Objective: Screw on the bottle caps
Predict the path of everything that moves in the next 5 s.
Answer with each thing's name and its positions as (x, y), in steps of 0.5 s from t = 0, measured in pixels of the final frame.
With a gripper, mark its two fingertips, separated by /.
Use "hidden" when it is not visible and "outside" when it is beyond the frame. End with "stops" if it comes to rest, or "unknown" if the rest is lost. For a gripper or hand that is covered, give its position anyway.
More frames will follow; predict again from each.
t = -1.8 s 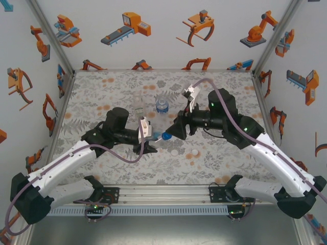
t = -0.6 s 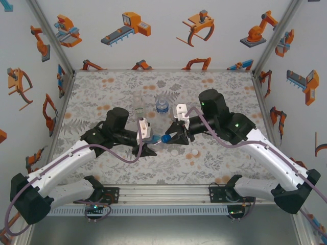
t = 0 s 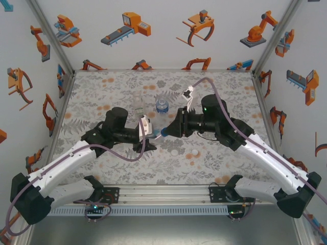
robot's right gripper: (165, 121)/(169, 120) (166, 112)/(172, 115) (166, 121)/(170, 112) (166, 138)/(165, 126) (164, 137)/(164, 128) (163, 132)/(164, 126) (167, 117)/(172, 120) (165, 107)/(174, 107) (167, 132)/(168, 118) (165, 136)/(164, 125) (164, 134)/(163, 127)

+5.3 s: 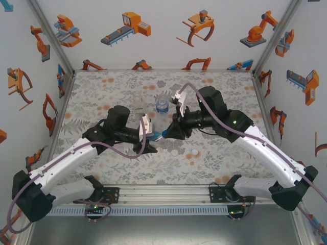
clear bottle with blue and red label: (155, 139) (154, 134) (155, 136) (155, 140) (155, 142) (155, 142) (155, 141) (154, 138) (157, 133) (171, 124) (188, 110)
blue bottle cap: (166, 134) (165, 127) (167, 130) (167, 135) (167, 136) (167, 137) (167, 136) (166, 132) (168, 125) (179, 114) (191, 103)
robot's left gripper: (161, 138)/(161, 148) (158, 132)/(160, 141) (161, 134)/(162, 143) (162, 140)/(161, 149) (162, 141)/(161, 150) (162, 141)/(161, 151) (162, 141)/(161, 150) (160, 136)/(160, 145) (158, 125)/(162, 141) (133, 107)/(146, 121) (117, 109)/(133, 116)
robot's right gripper: (162, 127)/(164, 122) (166, 116)/(171, 118) (165, 110)/(172, 108) (166, 135)/(166, 122) (164, 137)/(163, 128) (163, 137)/(163, 129) (163, 136)/(163, 128) (164, 121)/(169, 120) (166, 114)/(171, 117) (182, 104)/(188, 106) (192, 86)/(198, 85)

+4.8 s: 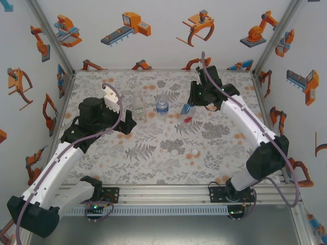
clear bottle with blue and red label: (187, 113) (190, 106) (193, 101) (193, 101) (193, 101) (193, 101) (193, 101) (193, 101) hidden (193, 101) (193, 101)
blue bottle cap: (191, 103) hidden hidden hidden (194, 90) (194, 90) (194, 90) (194, 90) hidden (194, 90) (194, 90)
clear bottle with blue and white label: (162, 108) (162, 108) (162, 108) (162, 108) (162, 108) (162, 108) (163, 109) (166, 111) (165, 117) (162, 124) (161, 128)
robot's left gripper: (121, 106)/(136, 115) (115, 113)/(131, 120) (115, 112)/(132, 119) (114, 112)/(131, 119) (114, 112)/(131, 119) (114, 112)/(131, 119) (115, 112)/(132, 119) (120, 112)/(135, 121) (139, 114)/(148, 127) (153, 119)/(156, 137) (162, 124)/(162, 139)
robot's right gripper: (190, 94)/(196, 94) (192, 83)/(198, 83) (191, 83)/(199, 82) (190, 76)/(198, 76) (165, 96)/(177, 93) (154, 97)/(168, 93) (156, 99)/(166, 97) (160, 102)/(169, 99) (159, 112)/(167, 106) (158, 123)/(161, 114) (157, 127)/(158, 117)

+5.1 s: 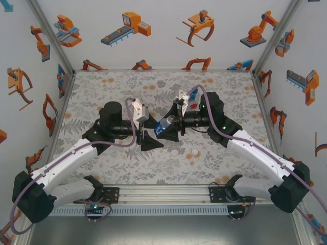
clear bottle with blue and white label: (161, 128) (161, 126) (160, 126) (152, 125) (144, 123) (136, 122) stops
white bottle cap: (195, 152) (195, 152) (195, 152) (195, 152) (195, 152) (195, 152) (195, 152) (195, 152) (195, 151) (183, 139) (178, 136)
robot's left gripper: (164, 124)/(164, 139) (167, 127)/(166, 139) (166, 127)/(166, 138) (163, 125)/(163, 136) (147, 118)/(148, 129) (138, 120)/(142, 129) stops
robot's right gripper: (157, 127)/(158, 117) (156, 126)/(158, 115) (157, 125)/(159, 113) (163, 120)/(169, 105) (175, 115)/(186, 106) (185, 129)/(195, 128) (193, 136)/(201, 137) (192, 144)/(200, 145) (193, 144)/(199, 145) (179, 129)/(185, 129) (174, 130)/(181, 130)

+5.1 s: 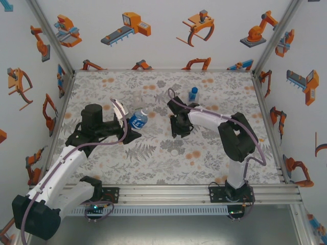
robot's right gripper: (174, 130)/(181, 129) (173, 128)/(180, 128) (173, 128)/(180, 128) (173, 129)/(180, 129) (173, 130)/(180, 130) (172, 126)/(179, 126) stops

